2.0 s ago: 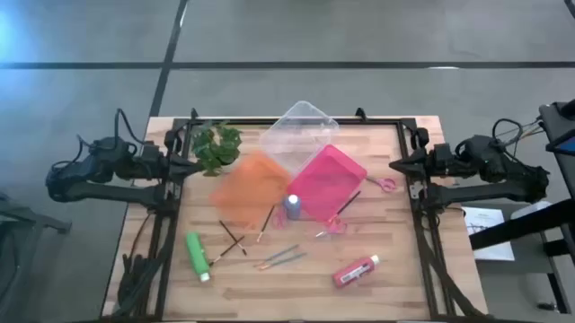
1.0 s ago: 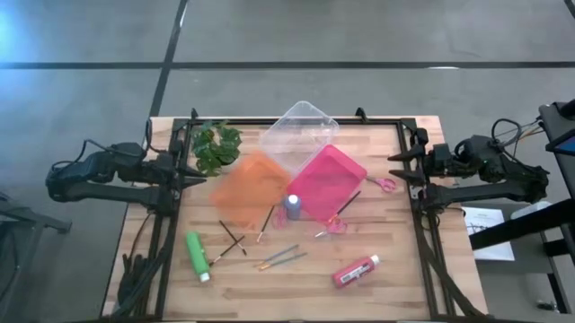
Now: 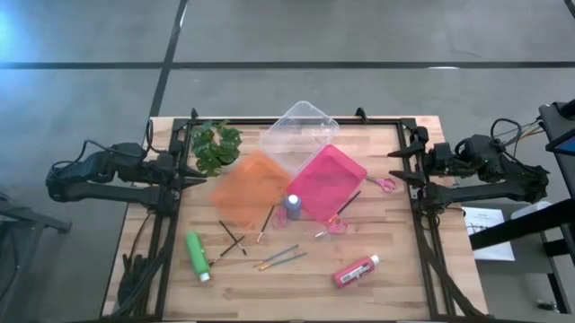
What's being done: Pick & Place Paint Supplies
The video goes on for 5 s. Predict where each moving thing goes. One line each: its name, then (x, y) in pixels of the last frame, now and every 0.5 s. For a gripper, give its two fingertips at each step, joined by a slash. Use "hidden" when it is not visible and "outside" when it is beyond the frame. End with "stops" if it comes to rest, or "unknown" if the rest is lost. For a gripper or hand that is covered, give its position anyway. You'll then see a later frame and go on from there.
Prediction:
robot's left gripper: (208, 177)/(207, 181) (209, 174)/(209, 177) (218, 178)/(218, 179) (189, 140)/(187, 145) (151, 153)/(147, 158) (201, 140)/(199, 145) (210, 137)/(208, 141) (215, 134)/(214, 139) stops
robot's right gripper: (386, 172)/(385, 156) (385, 155)/(377, 146) (364, 175)/(351, 167) (364, 192)/(363, 184) (376, 226)/(380, 216) (389, 209)/(397, 201) (390, 191)/(398, 183) (392, 176)/(399, 166) (391, 179)/(397, 170) stops

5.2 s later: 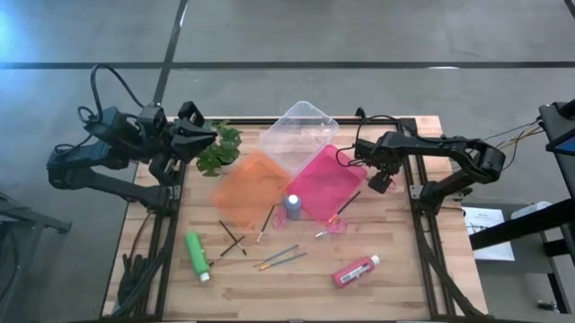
robot's right gripper: (387, 179)/(393, 169) (385, 180)/(391, 170) (384, 176)/(391, 167) (373, 178)/(381, 170) (375, 178)/(384, 171) (375, 181)/(386, 178) (377, 187)/(389, 187) (374, 190)/(386, 189) (373, 192)/(385, 190) (375, 195)/(381, 195) (376, 206)/(376, 206)

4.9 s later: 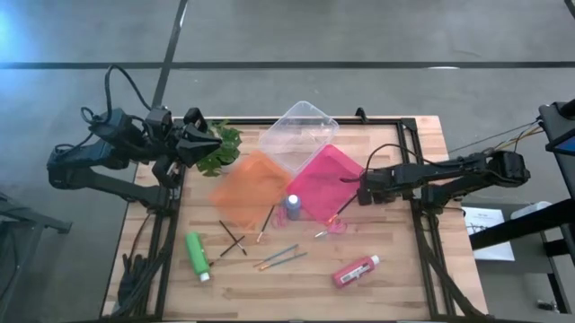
robot's left gripper: (222, 142)/(221, 146) (222, 143)/(220, 147) (222, 144)/(220, 148) (222, 147)/(220, 151) (221, 153)/(219, 157) (221, 154)/(218, 158) (222, 156)/(220, 161) (225, 159)/(223, 164) stops
robot's right gripper: (376, 203)/(377, 203) (374, 212)/(374, 212) (348, 201)/(349, 201) (328, 181)/(328, 181) (325, 185)/(326, 184) (321, 187)/(329, 183) (350, 237)/(348, 231) (339, 246)/(339, 243) (338, 241)/(338, 238) (340, 238)/(340, 235) (342, 236)/(342, 233)

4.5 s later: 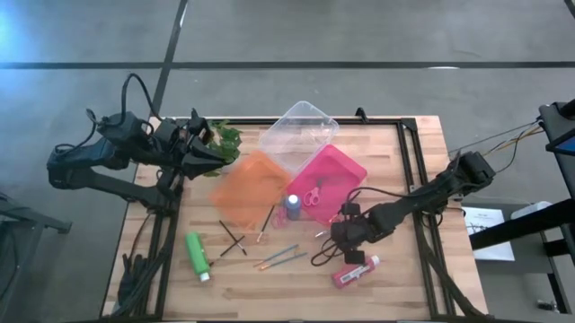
pink scissors: (333, 229) (333, 229) (332, 230) (333, 238) (335, 248) (336, 258) (320, 218) (331, 196) (329, 196) (327, 200) (326, 202)
robot's left gripper: (226, 161)/(224, 165) (226, 161)/(224, 165) (226, 161)/(224, 165) (226, 161)/(224, 165) (226, 161)/(224, 165) (226, 161)/(224, 165) (227, 161)/(225, 166) (228, 164)/(226, 168) (230, 166)/(228, 171) (231, 168)/(229, 173) (241, 196)/(240, 200)
robot's right gripper: (340, 238)/(340, 235) (342, 236)/(342, 233) (339, 235)/(339, 232) (338, 237)/(338, 234) (340, 239)/(340, 239) (342, 258)/(342, 258) (328, 220)/(328, 220) (336, 199)/(336, 199) (334, 195)/(334, 195) (334, 194)/(333, 190) (334, 187)/(336, 178)

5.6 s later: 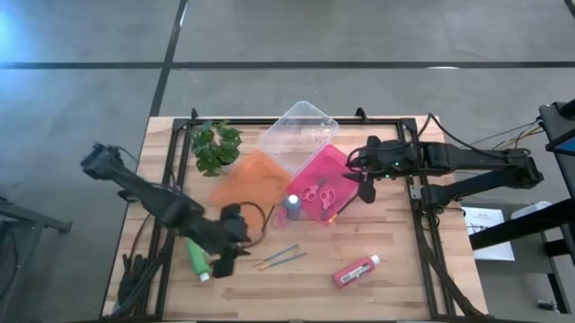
robot's left gripper: (253, 242)/(252, 254) (274, 236)/(275, 243) (277, 228)/(277, 235) (276, 228)/(275, 235) (277, 227)/(277, 233) (278, 230)/(277, 237) (277, 234)/(277, 236) (280, 234)/(280, 234) (278, 241)/(277, 245) stops

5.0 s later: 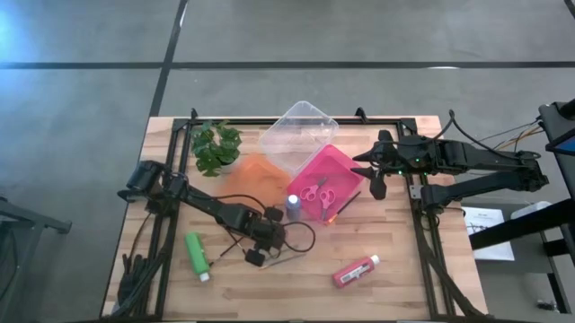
robot's left gripper: (277, 241)/(275, 244) (277, 241)/(275, 245) (276, 245)/(276, 246) (282, 252)/(282, 252) (280, 253)/(280, 254) (273, 256)/(270, 261) (273, 255)/(269, 260) (273, 256)/(269, 261) (272, 259)/(271, 259) (271, 264)/(271, 264) (274, 269)/(274, 269)
robot's right gripper: (350, 170)/(352, 160) (350, 170)/(352, 160) (350, 170)/(353, 161) (350, 172)/(352, 162) (351, 176)/(352, 166) (350, 182)/(352, 173) stops

